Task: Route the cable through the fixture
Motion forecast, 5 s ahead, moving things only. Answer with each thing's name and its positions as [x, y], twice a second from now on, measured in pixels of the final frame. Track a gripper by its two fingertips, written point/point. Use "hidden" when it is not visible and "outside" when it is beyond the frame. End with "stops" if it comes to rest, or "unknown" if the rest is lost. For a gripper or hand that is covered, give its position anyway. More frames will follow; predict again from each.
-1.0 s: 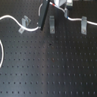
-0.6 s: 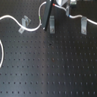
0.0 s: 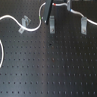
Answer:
white cable: [40, 17] [42, 18] [43, 18] [44, 18] [44, 19] [45, 19] [46, 20] [44, 19] [44, 19] [44, 19] [43, 18]
robot gripper: [69, 10]/[70, 9] [75, 3]/[76, 2] [77, 3]/[79, 2] [78, 3]/[79, 2] [77, 2]/[79, 1] [82, 3]/[84, 3] [86, 4]/[88, 3] [81, 3]/[83, 2] [81, 1]/[83, 0] [81, 2]/[83, 1] [77, 4]/[78, 3]

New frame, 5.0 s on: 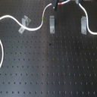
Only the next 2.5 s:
white cable: [43, 18] [42, 18] [42, 18] [41, 17] [41, 17] [40, 17]
robot gripper: [77, 4]/[78, 3] [75, 4]/[77, 3] [73, 5]/[74, 3] [71, 7]/[73, 6] [70, 14]/[72, 13] [67, 17]/[69, 16]

